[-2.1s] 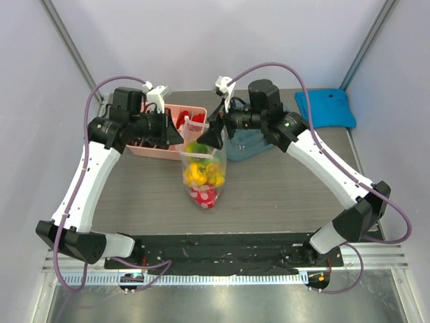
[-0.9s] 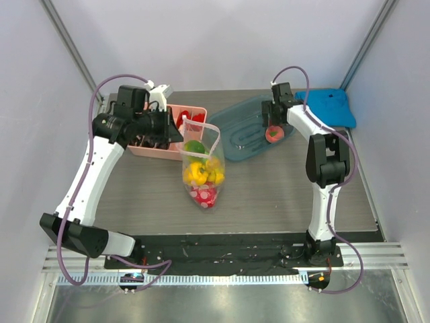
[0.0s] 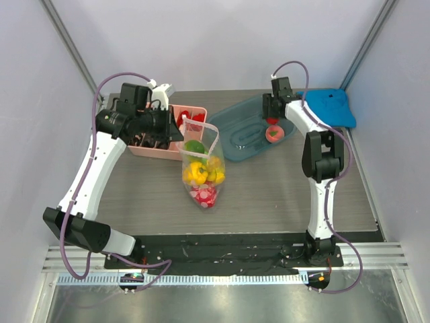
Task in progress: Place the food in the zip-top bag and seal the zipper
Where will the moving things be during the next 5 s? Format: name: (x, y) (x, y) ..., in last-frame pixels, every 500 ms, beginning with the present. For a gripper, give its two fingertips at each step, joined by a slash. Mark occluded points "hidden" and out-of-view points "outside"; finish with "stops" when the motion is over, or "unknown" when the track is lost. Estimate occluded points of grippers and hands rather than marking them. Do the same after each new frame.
red apple: (272, 118) (237, 99) (199, 127) (205, 144) (205, 146) (204, 145) (204, 145) (207, 146) (209, 147) (203, 147) (205, 145)
pink peach: (274, 134) (274, 134) (274, 134) (274, 134) (274, 134) (274, 133) (271, 131) (243, 119) (206, 109) (203, 142) (207, 154)
green-yellow citrus fruit: (194, 150) (194, 151) (194, 152) (192, 153) (192, 152) (191, 152) (191, 152) (192, 153) (193, 154) (190, 157) (189, 158)
robot's right gripper: (266, 117)/(280, 117) (228, 87)/(241, 82) (198, 142)/(206, 127) (231, 107)/(246, 93) (259, 135)/(276, 125) (265, 136)/(281, 123) (269, 140)/(280, 130) (246, 96)/(259, 89) (204, 122)/(211, 108) (207, 157)/(209, 136) (211, 133)/(220, 116)

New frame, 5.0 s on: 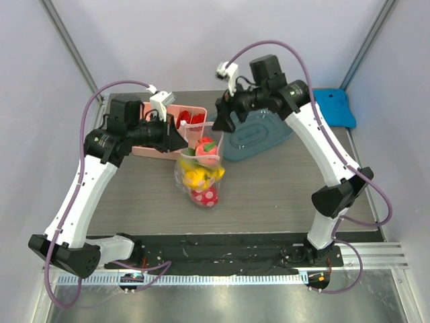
clear zip-top bag: (201, 164) (202, 165) (201, 164) (204, 168) (208, 170) (207, 171) (212, 172) (211, 173) (210, 174) (208, 172) (199, 173)
red apple: (205, 145) (208, 147) (205, 148) (209, 154) (215, 157) (211, 160) (208, 158) (202, 160) (200, 161) (197, 161) (187, 163)
pink peach: (208, 154) (208, 157) (210, 163) (212, 169) (214, 173) (216, 175) (225, 171) (224, 170) (224, 171) (224, 168) (215, 163)
green-yellow citrus fruit: (189, 158) (189, 158) (188, 163) (193, 166) (199, 165) (196, 170) (194, 172) (193, 177) (193, 180) (195, 181) (190, 183)
yellow bell pepper: (196, 179) (197, 179) (197, 178) (198, 185) (200, 184) (200, 187) (208, 188) (211, 189) (212, 190) (213, 189) (206, 187)
dark red fruit: (204, 195) (204, 195) (211, 184) (209, 192) (205, 196) (210, 196) (224, 193) (226, 192) (226, 191) (220, 191) (207, 193)
robot's left gripper: (188, 144)/(188, 144) (188, 144)/(188, 144) (195, 150)/(195, 150) (198, 152)/(198, 152) (196, 157)/(197, 157) (213, 160)/(213, 161) (183, 140)/(197, 150) (160, 155)/(173, 167) (175, 148)/(181, 158) (180, 156)/(180, 156) (176, 157)/(176, 158)
robot's right gripper: (212, 129)/(221, 112) (213, 130)/(217, 125) (202, 136)/(202, 136) (202, 136)/(202, 136) (207, 154)/(217, 141) (205, 134)/(205, 134) (208, 150)/(208, 150) (202, 148)/(202, 148) (199, 150)/(199, 150) (197, 149)/(196, 146) (197, 144)/(193, 118)

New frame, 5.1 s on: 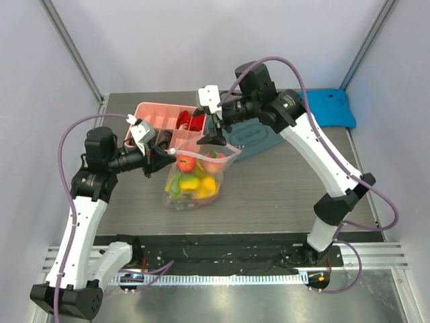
clear zip-top bag: (198, 173) (198, 174) (198, 174) (196, 176) (197, 176) (197, 176) (198, 176) (198, 176) (198, 176) (195, 173) (215, 165)
red apple: (186, 163) (185, 164) (185, 166) (183, 165) (185, 164) (185, 163) (187, 162) (188, 161) (189, 162) (197, 161) (225, 154)
pink peach: (214, 163) (214, 164) (214, 168) (213, 166) (215, 163) (215, 164) (217, 165) (218, 165) (217, 168) (205, 187) (221, 176)
green-yellow citrus fruit: (189, 183) (188, 184) (186, 185) (187, 186) (189, 184) (188, 183) (188, 182) (188, 181) (188, 180) (182, 170) (208, 155)
yellow bell pepper: (206, 187) (205, 188) (203, 191) (204, 189) (206, 187) (205, 187) (205, 187) (206, 187) (204, 188) (190, 190) (204, 178)
robot's left gripper: (176, 158)/(176, 158) (175, 159)/(175, 159) (172, 160)/(172, 160) (171, 161)/(171, 161) (171, 160)/(171, 160) (171, 157)/(171, 157) (172, 155)/(173, 155) (177, 155)/(177, 155) (178, 154)/(178, 154) (157, 131)/(176, 142) (146, 135)/(168, 143)
robot's right gripper: (196, 143)/(192, 117) (171, 164)/(166, 146) (169, 158)/(168, 155) (175, 155)/(175, 152) (195, 151)/(195, 148) (220, 150)/(220, 147) (246, 156)/(246, 154) (239, 157)/(240, 135) (206, 160)/(206, 160) (193, 166)/(193, 166) (227, 147)/(227, 147)

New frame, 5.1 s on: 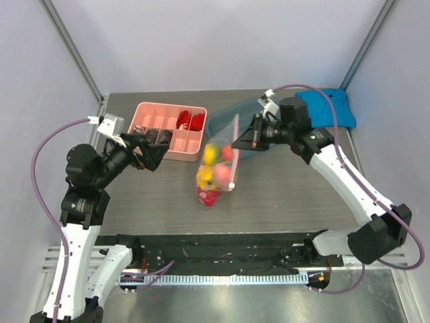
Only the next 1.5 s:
clear zip-top bag: (218, 164) (235, 184) (247, 186) (251, 187)
red apple: (228, 153) (253, 175) (264, 179) (268, 181)
pink peach: (223, 174) (250, 197) (267, 198) (272, 200)
green-yellow citrus fruit: (211, 153) (240, 165) (253, 170) (259, 174)
yellow bell pepper: (206, 176) (228, 182) (240, 184) (245, 184)
dark red fruit: (208, 195) (212, 192) (218, 192) (220, 192)
robot's left gripper: (146, 135)/(168, 143) (152, 136)/(173, 141) (153, 138)/(174, 142) (146, 145)/(168, 146)
robot's right gripper: (232, 147)/(232, 147) (260, 177)/(260, 177) (281, 184)/(282, 184) (290, 162)/(308, 158)

